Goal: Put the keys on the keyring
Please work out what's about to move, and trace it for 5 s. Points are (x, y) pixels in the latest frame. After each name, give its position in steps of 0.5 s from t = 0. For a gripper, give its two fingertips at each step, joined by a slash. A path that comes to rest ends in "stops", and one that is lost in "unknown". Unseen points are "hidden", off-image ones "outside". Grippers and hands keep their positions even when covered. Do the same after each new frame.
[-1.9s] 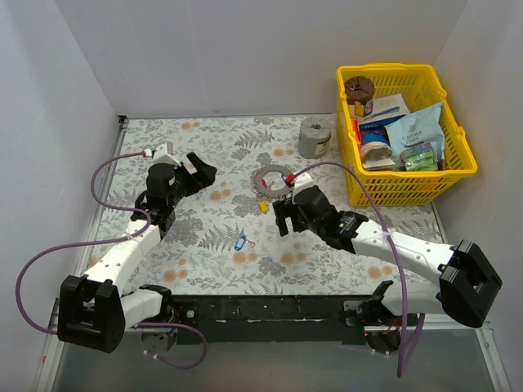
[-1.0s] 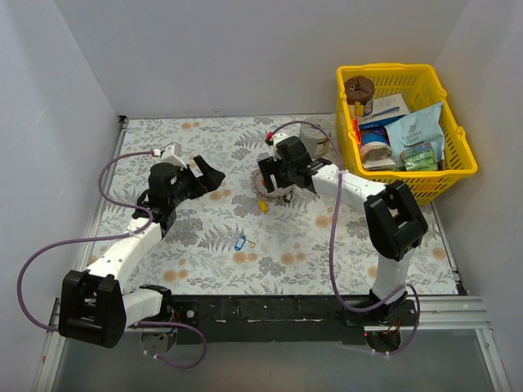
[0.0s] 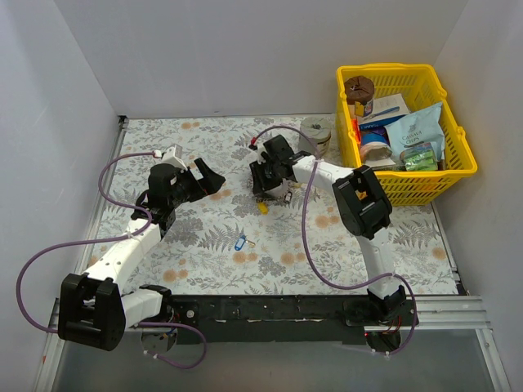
large metal keyring with tagged keys: (271, 182) (263, 191) (261, 193) (261, 193) (259, 191) (247, 192) (252, 193) (253, 193) (252, 192) (251, 190) (248, 190)
robot's left gripper: (202, 186)/(224, 177) (202, 187)/(224, 178) (211, 196)/(232, 186) (226, 200)/(242, 190) (240, 197)/(250, 191) (237, 203)/(242, 200) (217, 203)/(236, 194) (218, 195)/(238, 188) (227, 189)/(243, 183) (232, 190)/(240, 187) (233, 209)/(242, 205)
robot's right gripper: (254, 193)/(260, 190) (251, 182)/(259, 178) (291, 179)/(303, 177) (282, 193)/(292, 193) (272, 191)/(280, 191) (259, 187)/(266, 187) (252, 183)/(261, 182) (276, 187)/(285, 187) (273, 194)/(280, 195) (268, 187)/(270, 188) (260, 181)/(262, 181)

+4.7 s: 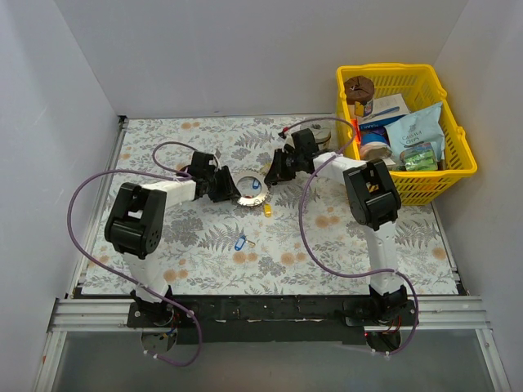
large metal keyring with tagged keys: (249, 188) (247, 191) (245, 194) stops
key with blue tag: (243, 243) (243, 243) (243, 243) (243, 243) (243, 243) (243, 242) (242, 241) (245, 239) (263, 236) (267, 238) (267, 238)
robot's left gripper: (232, 198)/(240, 195) (223, 210)/(240, 204) (220, 203)/(238, 198) (221, 207)/(238, 203) (194, 195)/(207, 185) (191, 200)/(203, 190) (191, 200)/(202, 190) (191, 200)/(202, 190) (210, 200)/(222, 192) (226, 205)/(238, 198) (234, 208)/(246, 202)
robot's right gripper: (265, 181)/(266, 181) (254, 186)/(261, 186) (266, 189)/(279, 184) (254, 221)/(261, 214) (239, 230)/(244, 226) (239, 235)/(243, 231) (241, 234)/(241, 234) (244, 228)/(244, 228) (268, 230)/(268, 230) (267, 224)/(279, 218) (269, 230)/(277, 225)

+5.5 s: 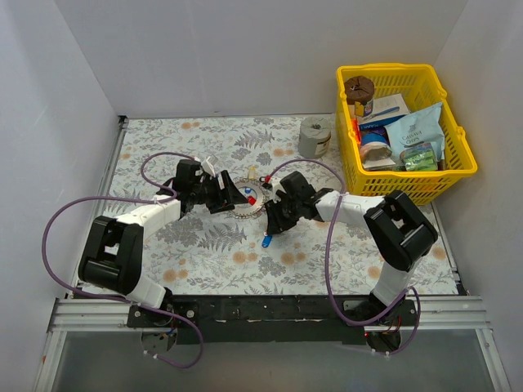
large metal keyring with tagged keys: (246, 198) (246, 198) (246, 198) (245, 206) (244, 216) (242, 220) stops
key with blue tag: (267, 238) (264, 236) (275, 238) (279, 238) stops
robot's left gripper: (235, 207)/(247, 201) (234, 203)/(247, 196) (239, 201)/(253, 197) (240, 206)/(254, 202) (244, 224)/(258, 219) (238, 213)/(256, 207) (214, 200)/(229, 188) (210, 205)/(223, 194) (224, 208)/(240, 202) (217, 220)/(234, 214) (218, 224)/(235, 219)
robot's right gripper: (268, 233)/(273, 230) (271, 234)/(271, 234) (281, 234)/(281, 234) (284, 232)/(286, 231) (279, 232)/(292, 225) (274, 226)/(290, 216) (268, 215)/(283, 206) (262, 212)/(277, 205) (260, 200)/(273, 195) (260, 208)/(271, 204) (257, 213)/(267, 209)

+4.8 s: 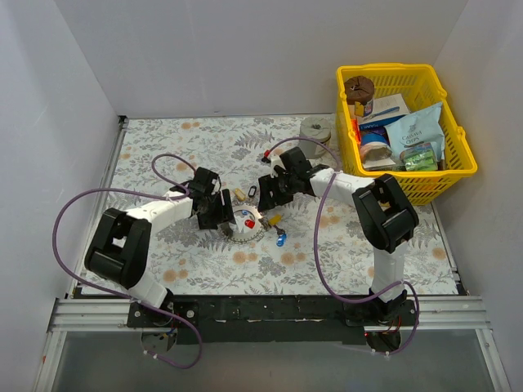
robot's left gripper: (217, 227)/(234, 222) (219, 215)/(236, 211) (222, 202)/(240, 199) (213, 198)/(234, 195) (226, 197)/(245, 195) (246, 205)/(262, 207) (254, 215)/(266, 218) (257, 215)/(265, 217) (258, 214)/(259, 215) (257, 212)/(258, 213) (251, 218)/(253, 219)
robot's right gripper: (259, 210)/(269, 206) (255, 217)/(263, 214) (248, 229)/(254, 226) (246, 209)/(256, 203) (260, 202)/(269, 197) (278, 205)/(286, 202) (281, 203)/(289, 201) (281, 203)/(289, 201) (281, 204)/(289, 202) stops

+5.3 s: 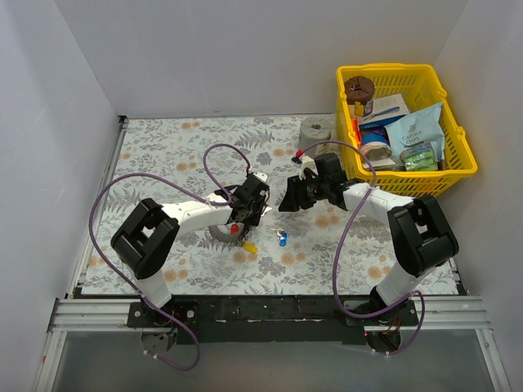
large metal keyring with tagged keys: (230, 224) (230, 224) (230, 224) (230, 224) (230, 223) (230, 223) (232, 224) (234, 223) (244, 223) (258, 224) (259, 228)
robot's left gripper: (246, 217)/(254, 219) (246, 216)/(254, 218) (242, 212)/(250, 213) (249, 218)/(254, 218) (249, 220)/(253, 221) (250, 221)/(254, 221) (252, 221)/(253, 221) (253, 217)/(254, 218) (255, 210)/(256, 210) (256, 208)/(257, 209) (260, 209)/(260, 210)
robot's right gripper: (279, 208)/(287, 206) (279, 208)/(286, 206) (279, 208)/(286, 206) (279, 208)/(286, 206) (279, 209)/(286, 206) (279, 209)/(286, 206) (279, 210)/(286, 207) (277, 210)/(285, 206) (270, 209)/(275, 197) (260, 212)/(262, 200) (260, 212)/(261, 203)

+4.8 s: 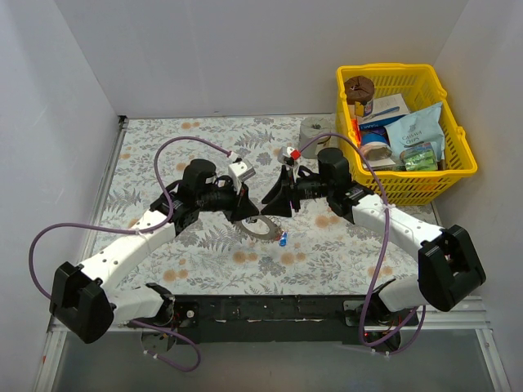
large metal keyring with tagged keys: (257, 226) (263, 232) (263, 231) (263, 229) (263, 227) (262, 216) (266, 221) (268, 229) (270, 228) (269, 229) (267, 220)
robot's left gripper: (258, 211)/(259, 212) (261, 209)/(262, 211) (261, 209)/(262, 210) (260, 209)/(261, 210) (254, 189)/(263, 201) (249, 182)/(258, 196) (250, 197)/(253, 216) (261, 200)/(262, 214) (268, 203)/(269, 211) (265, 200)/(267, 210) (265, 202)/(266, 207)
robot's right gripper: (260, 211)/(261, 202) (260, 211)/(260, 206) (261, 210)/(261, 207) (262, 210)/(262, 210) (262, 204)/(262, 204) (267, 195)/(267, 195) (269, 205)/(269, 205) stops

